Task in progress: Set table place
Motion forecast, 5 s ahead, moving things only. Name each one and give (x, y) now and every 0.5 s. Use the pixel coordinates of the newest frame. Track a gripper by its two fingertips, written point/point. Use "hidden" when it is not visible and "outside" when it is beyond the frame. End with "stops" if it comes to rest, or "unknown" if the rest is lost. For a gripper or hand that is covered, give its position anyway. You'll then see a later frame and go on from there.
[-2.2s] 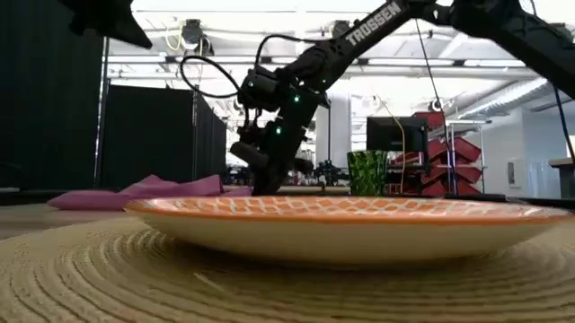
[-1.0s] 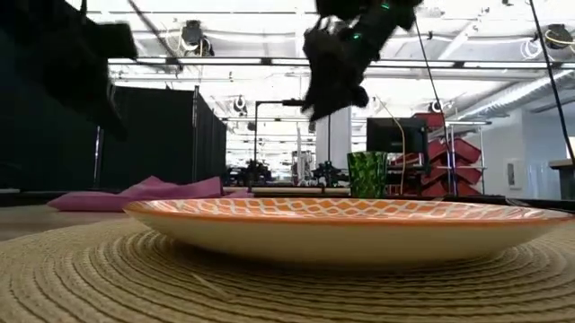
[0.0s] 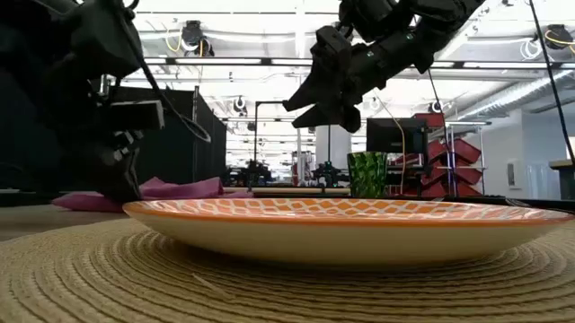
pink cloth napkin: (151, 195) (156, 195) (128, 197) (107, 198) (104, 198) (104, 198) (104, 198) (104, 198) (111, 195) (128, 187) (144, 178)
left gripper: (142, 203)/(136, 199) (169, 177)/(163, 179) (134, 190)/(127, 189) (106, 166)/(99, 165) (96, 130)/(88, 131) (91, 163)/(88, 163) (84, 188)/(93, 182) (76, 198)/(91, 191) (88, 191)/(100, 187) (118, 171)/(121, 171) (147, 151)/(142, 155)
right gripper: (283, 106)/(292, 125) (286, 111)/(295, 127) (286, 110)/(294, 127) (288, 112)/(296, 129) (291, 116)/(299, 133) (292, 115)/(299, 132) (293, 114)/(298, 132) (293, 114)/(298, 132) (294, 109)/(299, 128) (295, 100)/(300, 119) (297, 91)/(301, 110)

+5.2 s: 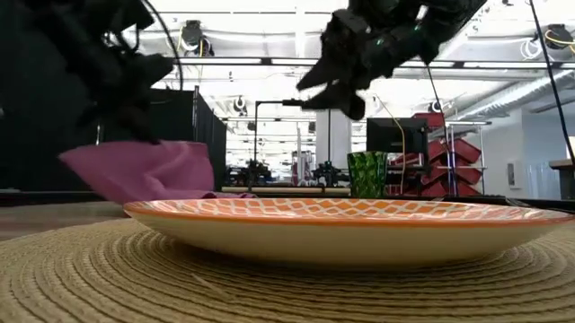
pink cloth napkin: (151, 175) (180, 178) (232, 164) (230, 166) (231, 174) (226, 179) (202, 187) (100, 187) (68, 184) (58, 181) (70, 203)
left gripper: (159, 143)/(151, 148) (221, 171)/(214, 170) (283, 145)/(274, 149) (275, 154)/(267, 156) (273, 134)/(262, 148) (209, 162)/(200, 164) (179, 181)/(173, 177) (64, 166)/(66, 164) (32, 152)/(38, 151) (27, 139)/(36, 139) (4, 172)/(36, 172)
right gripper: (297, 87)/(301, 107) (332, 40)/(337, 61) (333, 55)/(339, 74) (333, 53)/(339, 73) (333, 52)/(339, 72) (333, 53)/(339, 72) (333, 54)/(339, 72) (336, 59)/(342, 76) (335, 56)/(341, 75) (333, 51)/(339, 72) (333, 51)/(339, 72)

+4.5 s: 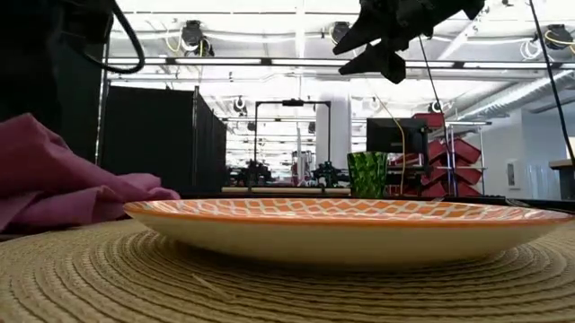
pink cloth napkin: (58, 181) (70, 203) (65, 197) (65, 197) (66, 200) (60, 203) (43, 200) stops
left gripper: (27, 139)/(36, 139) (4, 172)/(36, 172) (4, 154)/(45, 157) (42, 141)/(59, 142) (21, 189)/(41, 184) (4, 197)/(22, 190) outside outside outside outside (221, 36)/(217, 51)
right gripper: (333, 51)/(339, 72) (333, 51)/(339, 72) (333, 51)/(339, 72) (332, 51)/(338, 71) (333, 49)/(338, 70) (334, 47)/(338, 69) (334, 45)/(338, 67) (332, 43)/(336, 65) (346, 77)/(353, 91) (383, 125)/(394, 136) (412, 168)/(424, 176)

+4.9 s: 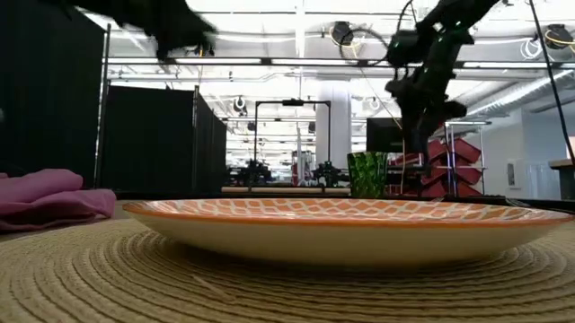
left gripper: (217, 31)/(213, 47) (234, 57)/(232, 69) (234, 58)/(232, 71) (234, 59)/(232, 71) (239, 48)/(236, 59) (239, 48)/(236, 59) (240, 44)/(237, 54) (240, 42)/(237, 52) stops
right gripper: (413, 163)/(426, 172) (409, 186)/(418, 193) (410, 187)/(419, 194) (458, 163)/(467, 163) (492, 173)/(504, 174) (529, 170)/(543, 171) (573, 144)/(573, 144) outside outside outside outside

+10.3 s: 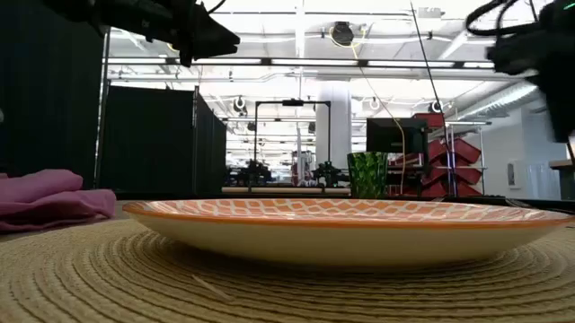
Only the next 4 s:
right gripper: (559, 141)/(571, 136) (540, 165)/(553, 160) (520, 189)/(535, 184) (533, 203)/(549, 200) (540, 211)/(556, 209) (539, 211)/(554, 209) (539, 211)/(551, 210) stops

